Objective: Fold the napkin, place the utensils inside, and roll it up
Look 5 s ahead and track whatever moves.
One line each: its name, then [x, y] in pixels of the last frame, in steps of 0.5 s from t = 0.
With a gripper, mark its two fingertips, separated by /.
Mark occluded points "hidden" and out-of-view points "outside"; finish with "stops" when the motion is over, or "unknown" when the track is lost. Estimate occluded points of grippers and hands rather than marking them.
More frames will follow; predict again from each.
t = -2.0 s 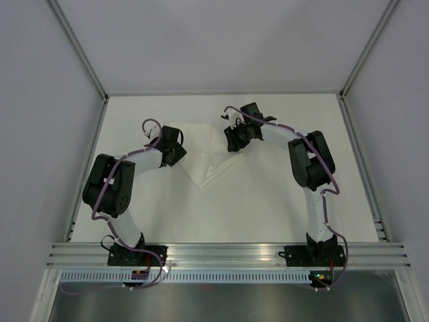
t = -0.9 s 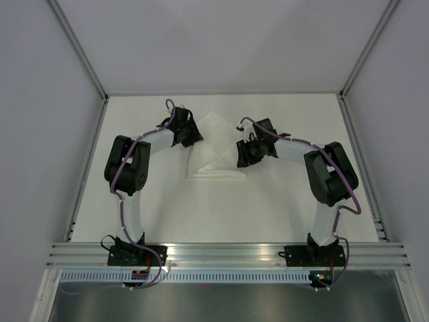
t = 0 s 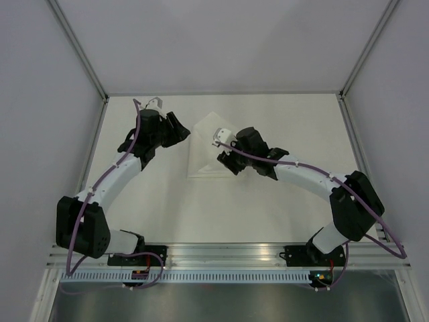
robot's left gripper: [179, 136]/[189, 132] [164, 135]/[174, 131] [157, 138]/[168, 133] [158, 139]/[169, 134] [159, 140]/[170, 135] [161, 141]/[172, 137] [165, 144]/[175, 141] [173, 153]/[181, 151] [181, 166]/[187, 166] [185, 172]/[191, 173] [180, 168]/[188, 169]
robot's right gripper: [226, 164]/[233, 153] [221, 182]/[225, 169] [215, 186]/[217, 172] [215, 184]/[217, 169] [211, 180]/[213, 169] [211, 179]/[211, 173] [211, 173]/[211, 173] [210, 173]/[210, 173] [214, 178]/[214, 178] [215, 182]/[215, 180] [220, 191]/[221, 181]

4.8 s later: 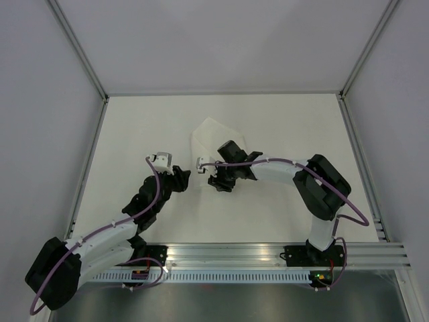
robot's left gripper: [181, 169]/[189, 170] [176, 167]/[186, 167] [175, 166]/[185, 167] [174, 166]/[184, 166] [173, 165]/[183, 165] [170, 164]/[180, 164] [170, 163]/[177, 163] [172, 164]/[177, 164] [179, 170]/[186, 172] [175, 168]/[183, 170] [174, 169]/[182, 170]
robot's right gripper: [218, 190]/[219, 181] [221, 188]/[222, 177] [228, 191]/[228, 179] [223, 189]/[223, 178] [218, 184]/[218, 175] [213, 179]/[213, 178] [210, 179]/[210, 179] [212, 182]/[212, 182] [215, 185]/[215, 184] [223, 194]/[224, 182] [224, 191]/[225, 177]

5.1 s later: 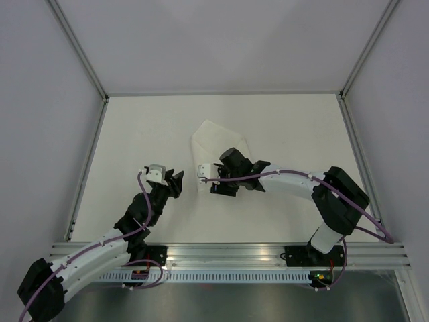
white cloth napkin: [222, 158] [222, 158] [222, 158] [222, 158] [221, 154] [221, 155] [222, 155] [226, 157] [232, 162] [234, 165] [237, 166]
robot's left gripper: [174, 169]/[182, 170] [174, 169]/[182, 171] [174, 170]/[182, 172] [175, 170]/[183, 172] [176, 167]/[184, 169] [178, 161]/[186, 164] [202, 167]/[209, 174] [217, 173]/[222, 182] [226, 176]/[229, 186] [230, 181]/[231, 193] [233, 178]/[233, 190]
robot's right gripper: [221, 191]/[222, 177] [229, 188]/[229, 175] [229, 189]/[230, 175] [226, 184]/[226, 175] [223, 180]/[223, 178] [222, 180]/[222, 178] [222, 180]/[222, 179] [227, 184]/[227, 183] [232, 186]/[232, 185] [233, 187]/[233, 187] [236, 188]/[236, 187]

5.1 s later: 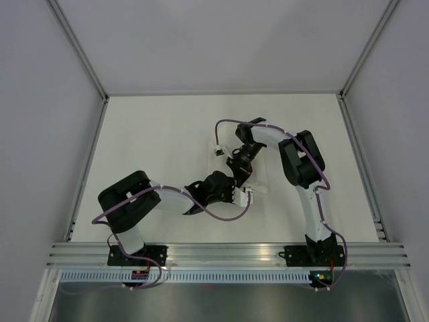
white cloth napkin: [237, 166] [239, 166] [241, 166] [243, 165] [244, 166] [243, 169] [242, 171] [241, 173] stops
robot's left gripper: [234, 179]/[234, 189] [236, 187]/[236, 188] [237, 188]/[237, 189] [238, 189]/[238, 190] [242, 191]/[242, 192] [242, 190]/[242, 191] [240, 195]/[240, 195] [239, 196]/[239, 196] [238, 196]/[238, 196] [237, 195]/[237, 196] [231, 182]/[232, 183]
robot's right gripper: [236, 188]/[236, 187] [238, 187]/[238, 187] [240, 188]/[240, 184] [242, 179]/[243, 173] [259, 150]/[262, 143] [273, 168]/[277, 159] [256, 194]/[257, 179] [246, 202]/[244, 187] [243, 197]/[242, 189] [242, 196]/[241, 193] [243, 197]/[243, 196]

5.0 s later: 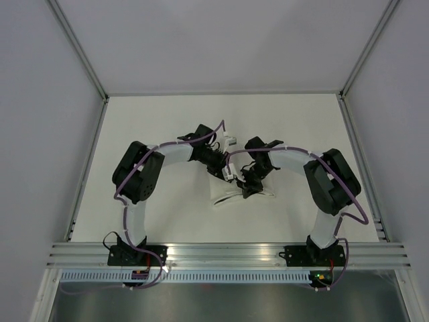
robot's left gripper: [230, 181]/[231, 182] [220, 165]/[221, 166] [235, 176]/[237, 181] [244, 193]/[245, 201] [245, 193]/[246, 201] [245, 197]/[245, 198] stops
robot's right gripper: [244, 197]/[244, 197] [246, 200]/[246, 200] [246, 199]/[246, 199] [246, 199]/[246, 199] [246, 198]/[246, 198] [246, 197]/[246, 197] [247, 193]/[246, 190] [260, 162]/[261, 156] [257, 196]/[257, 183] [250, 202]/[250, 190] [248, 200]/[248, 195]

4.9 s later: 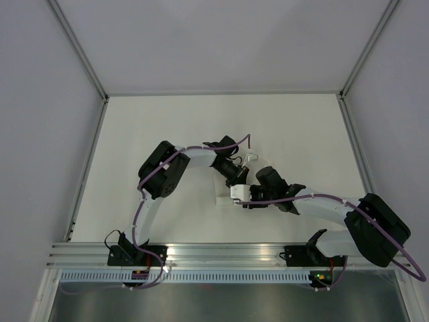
robot's left gripper: [246, 200]/[247, 200] [243, 194]/[244, 195] [232, 167]/[235, 169] [227, 169]/[231, 172] [242, 194]/[244, 202] [246, 200]/[247, 208] [248, 203]/[248, 204] [249, 203]/[249, 205] [249, 202]/[250, 203] stops
robot's right gripper: [249, 201]/[248, 193] [246, 197]/[246, 196] [248, 198]/[248, 197] [248, 201]/[248, 200] [250, 205]/[250, 205] [250, 205]/[250, 205] [251, 205]/[251, 205] [252, 206]/[252, 201] [259, 171]/[263, 162] [273, 174]/[278, 164] [257, 209]/[258, 196]

